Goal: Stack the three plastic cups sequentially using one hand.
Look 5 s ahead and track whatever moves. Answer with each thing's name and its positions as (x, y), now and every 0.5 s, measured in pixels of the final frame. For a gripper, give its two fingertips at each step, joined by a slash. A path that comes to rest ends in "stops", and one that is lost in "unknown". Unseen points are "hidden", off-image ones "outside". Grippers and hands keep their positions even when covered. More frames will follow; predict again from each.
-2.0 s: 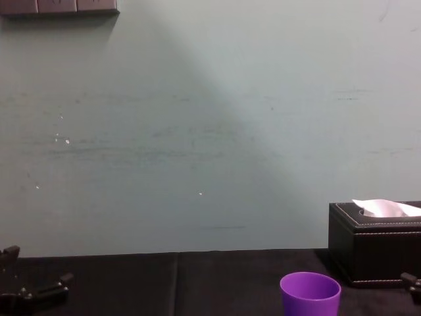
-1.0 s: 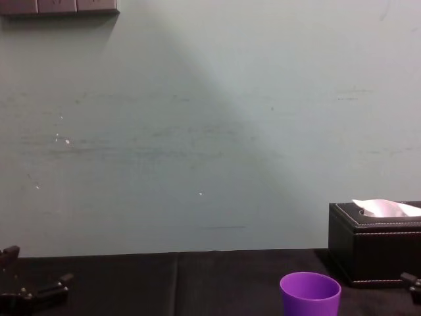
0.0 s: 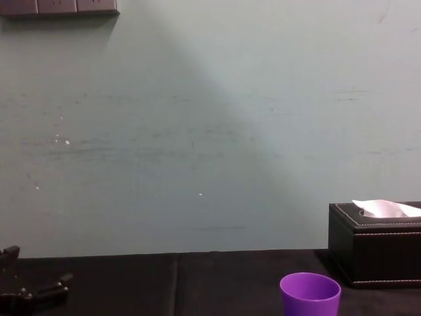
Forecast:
lime green plastic cup: hidden hidden hidden hidden hidden hidden hidden hidden (412, 308) (401, 295) (383, 272)

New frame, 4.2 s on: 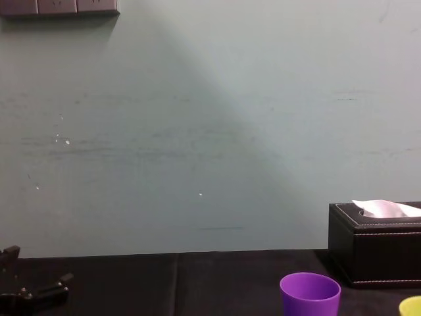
lime green plastic cup: (412, 308) (394, 286) (376, 263) (357, 245) (331, 244) (318, 249) (312, 257) (307, 265) (307, 270) (310, 295) (310, 295)
right gripper: outside outside outside (329, 240)/(356, 226) (305, 240)/(332, 226) (292, 245)/(320, 231) (287, 255)/(315, 240) (281, 264)/(311, 247) (280, 263)/(312, 245) (278, 265)/(316, 242) (291, 267)/(328, 247)

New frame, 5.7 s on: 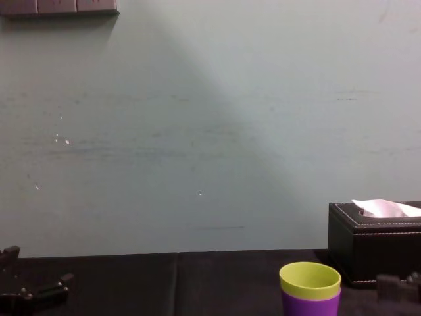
blue plastic cup: hidden hidden hidden hidden hidden hidden hidden (287, 300) (316, 262) (345, 223) (324, 222)
right gripper: (380, 290)/(414, 281) outside outside outside outside outside outside outside outside (318, 221)/(347, 209) (297, 221)/(327, 210)

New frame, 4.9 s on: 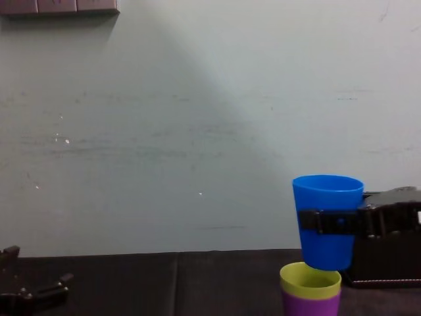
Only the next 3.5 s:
blue plastic cup: (328, 221) (309, 226) (309, 238) (311, 250) (310, 267) (310, 288) stops
right gripper: (301, 220)/(331, 209) (284, 225)/(313, 213) (284, 237)/(314, 224) (286, 252)/(315, 236) (284, 255)/(318, 237) (292, 250)/(334, 230) (318, 236)/(363, 219) (395, 257)/(411, 238)

